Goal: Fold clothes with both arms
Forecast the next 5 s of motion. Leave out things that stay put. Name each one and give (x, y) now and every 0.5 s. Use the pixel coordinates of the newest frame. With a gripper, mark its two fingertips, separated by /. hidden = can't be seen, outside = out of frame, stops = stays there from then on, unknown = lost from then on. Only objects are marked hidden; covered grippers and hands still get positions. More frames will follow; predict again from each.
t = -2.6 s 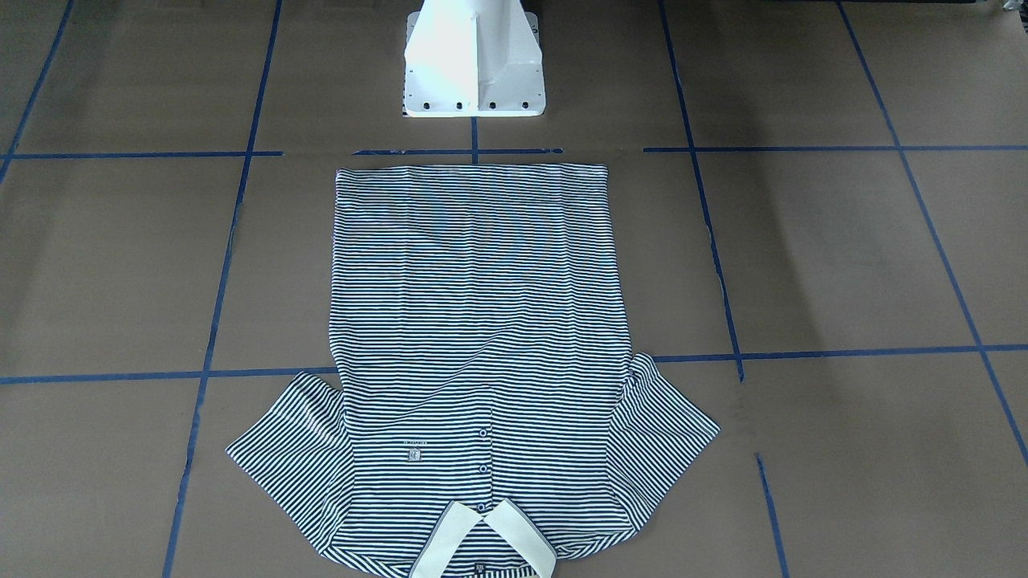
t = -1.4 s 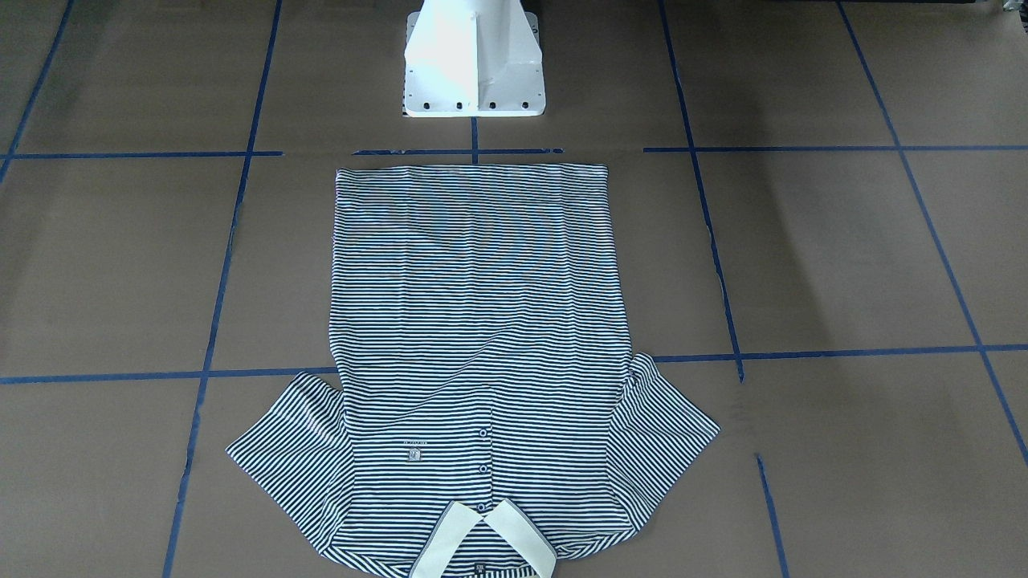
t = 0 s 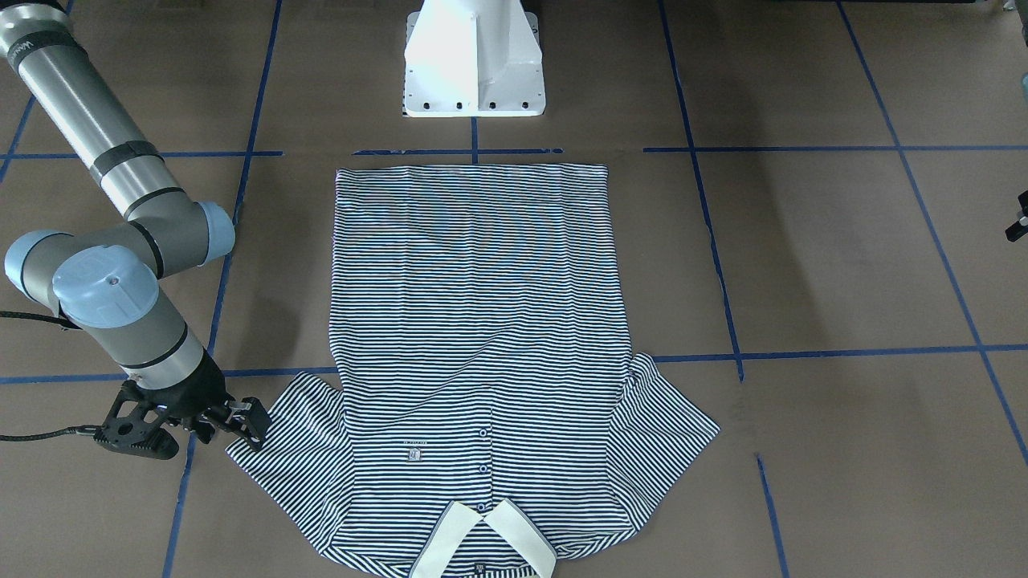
robot's left gripper: outside/(1016, 244) outside/(1014, 244) outside/(1014, 244) outside/(1014, 244) outside/(1010, 241) outside/(1004, 241) (959, 325)/(905, 298) (799, 386)/(747, 369) (790, 438)/(740, 431) (758, 448)/(720, 446) (726, 441)/(694, 439)
robot's right gripper: (261, 447)/(214, 440) (257, 454)/(217, 447) (249, 455)/(237, 453) (328, 438)/(327, 438) (413, 453)/(412, 452) (432, 474)/(424, 472) (430, 450)/(376, 444) (342, 416)/(285, 411) (224, 399)/(172, 391) (193, 392)/(139, 387) (193, 389)/(139, 384)

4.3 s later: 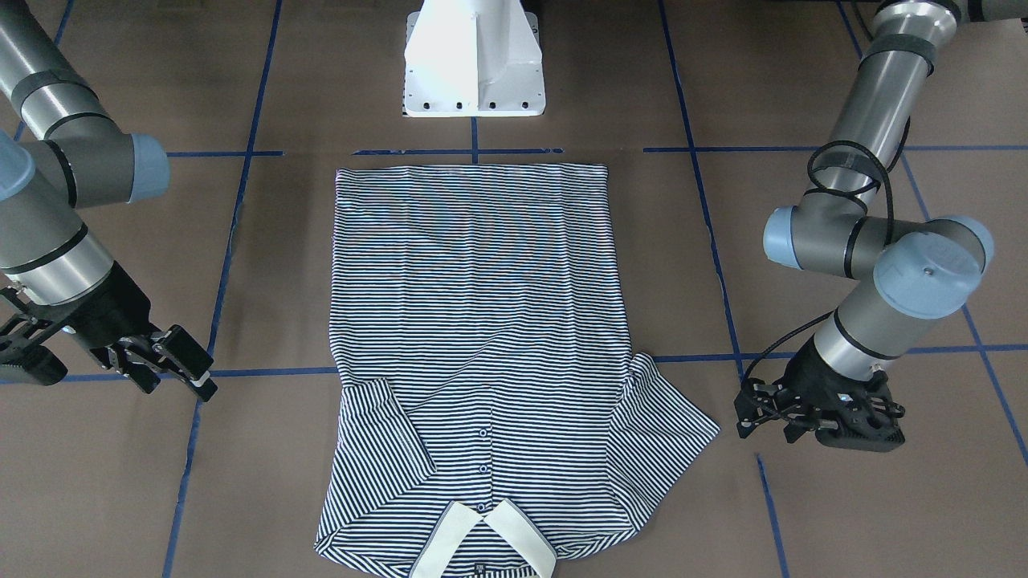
robot's left gripper: (779, 448)/(737, 444) (735, 444)/(700, 442) (724, 439)/(693, 438) (720, 438)/(694, 436) (681, 443)/(679, 443) (608, 449)/(607, 449) (571, 455)/(570, 455) (584, 454)/(557, 457) (571, 385)/(539, 385) (588, 354)/(554, 352) (594, 353)/(560, 351)
robot's right gripper: (199, 395)/(146, 389) (191, 390)/(138, 385) (194, 390)/(140, 384) (194, 390)/(140, 385) (193, 390)/(138, 386) (192, 390)/(138, 386) (196, 392)/(142, 387) (216, 385)/(162, 381) (309, 307)/(260, 306) (378, 199)/(337, 190) (376, 175)/(345, 163)

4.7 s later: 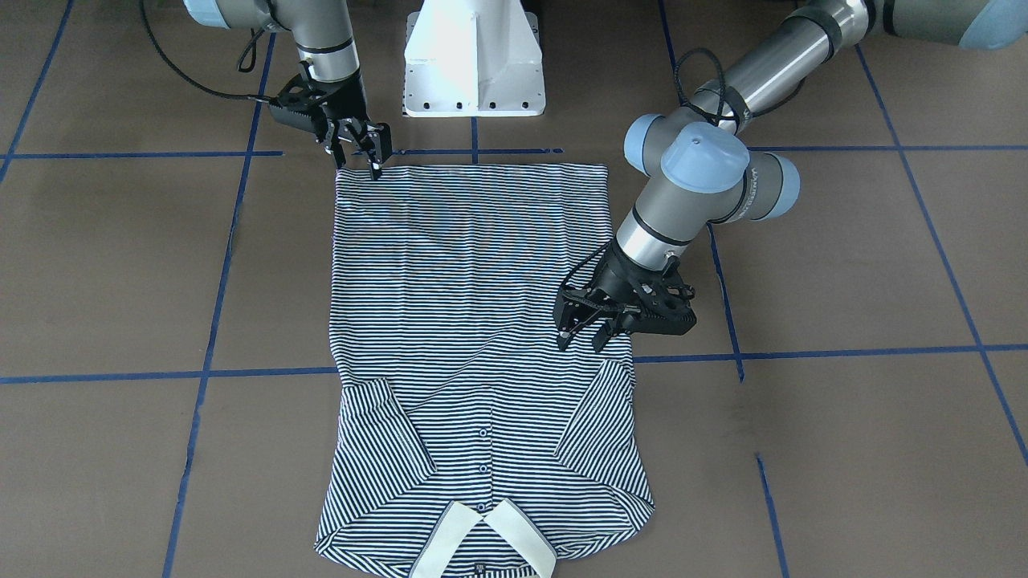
robot's left gripper: (592, 354)/(558, 351) (594, 354)/(561, 351) (594, 353)/(561, 351) (595, 354)/(561, 351) (606, 333)/(573, 330) (588, 245)/(561, 245) (614, 191)/(588, 193) (616, 182)/(590, 185) (613, 177)/(589, 180) (604, 177)/(595, 178) (587, 157)/(586, 157)
robot's right gripper: (379, 179)/(343, 168) (371, 177)/(342, 166) (360, 180)/(332, 167) (354, 180)/(337, 173) (351, 172)/(351, 172) (354, 163)/(354, 163) (354, 163)/(353, 162) (353, 163)/(352, 163) (353, 163)/(352, 163) (353, 163)/(352, 163) (349, 152)/(349, 152)

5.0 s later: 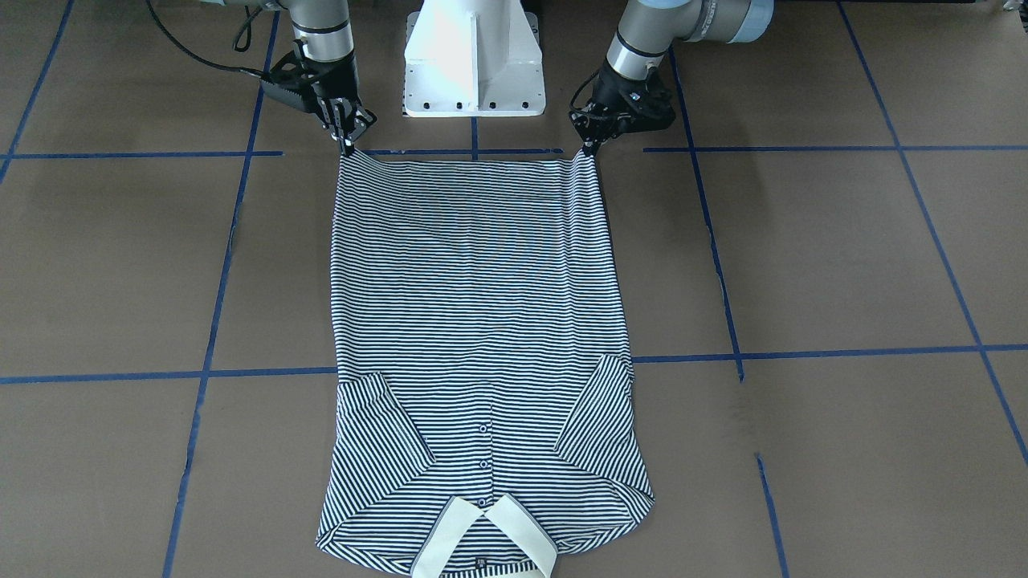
striped polo shirt: (482, 366) (481, 374) (480, 382) (479, 391) (479, 398) stops
robot's left gripper: (587, 159)/(586, 159) (576, 104)/(575, 104) (577, 183)/(576, 183) (633, 340)/(631, 340) (650, 420)/(649, 421) (654, 446)/(653, 446) (662, 451)/(659, 452) (658, 450)/(649, 452) (661, 441)/(648, 443) stops
robot's right gripper: (350, 154)/(349, 154) (340, 117)/(339, 117) (325, 208)/(324, 208) (300, 364)/(299, 363) (288, 465)/(287, 464) (302, 487)/(301, 486) (309, 486)/(307, 486) (331, 470)/(304, 456) (330, 351)/(303, 338) (340, 314)/(314, 301) (342, 327)/(316, 314)

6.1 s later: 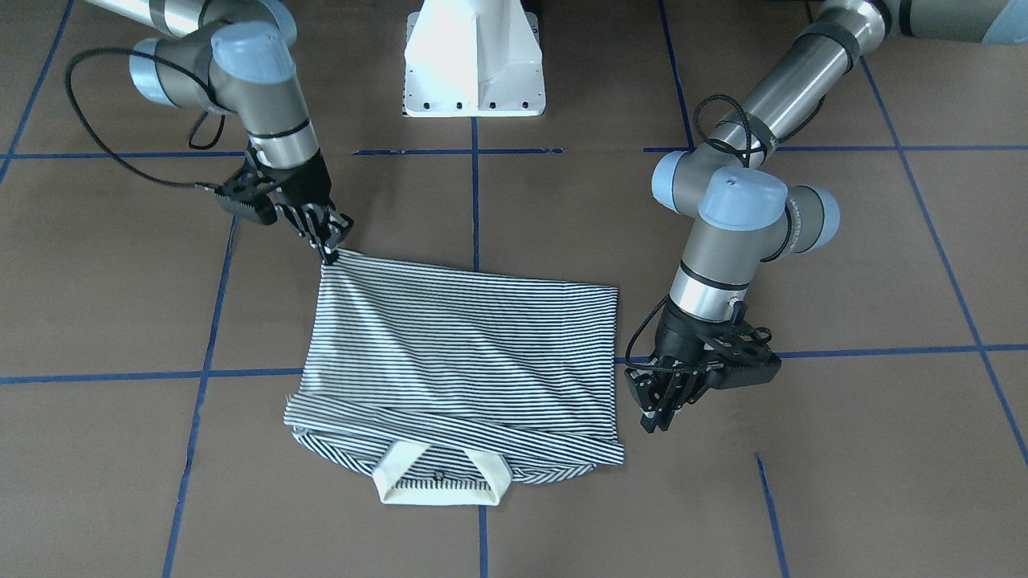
striped polo shirt: (458, 374) (415, 291) (383, 232) stops
robot's left gripper: (659, 434)/(646, 436) (656, 433)/(643, 434) (631, 415)/(618, 416) (565, 341)/(553, 341) (525, 282)/(511, 281) (547, 246)/(531, 245) (549, 234)/(531, 235) (554, 230)/(535, 231) (552, 224)/(530, 226) (556, 225)/(531, 226) (554, 228)/(539, 229)
robot's right gripper: (333, 267)/(331, 266) (324, 123)/(322, 122) (339, 75)/(330, 72) (359, 95)/(320, 86) (371, 123)/(326, 114) (360, 176)/(315, 164) (355, 191)/(309, 179) (356, 192)/(309, 180) (359, 198)/(312, 185) (369, 202)/(322, 190) (369, 204)/(322, 191)

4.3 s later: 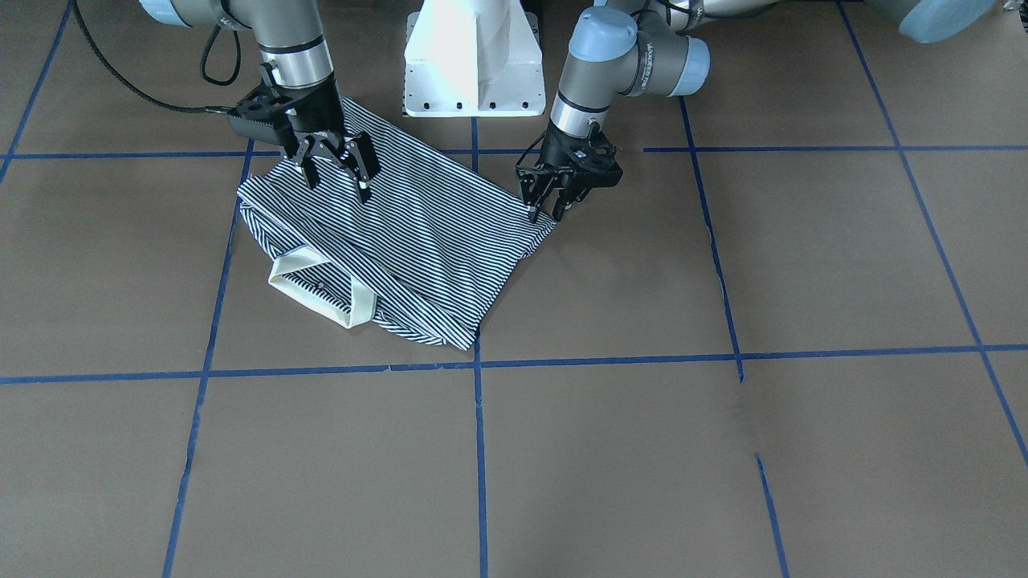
striped polo shirt: (381, 230) (381, 230) (395, 240) (444, 278) (493, 315) (520, 336) stops
robot's left gripper: (554, 224)/(530, 225) (556, 226)/(535, 228) (550, 234)/(549, 234) (604, 311)/(603, 311) (637, 446)/(636, 446) (646, 435)/(629, 437) (650, 419)/(633, 422) stops
robot's right gripper: (367, 201)/(320, 189) (370, 203)/(322, 190) (370, 204)/(323, 191) (369, 206)/(322, 192) (374, 211)/(327, 197) (419, 212)/(374, 197) (454, 215)/(413, 197) (461, 221)/(424, 202) (460, 218)/(432, 204) (462, 216)/(436, 203) (457, 218)/(444, 211)

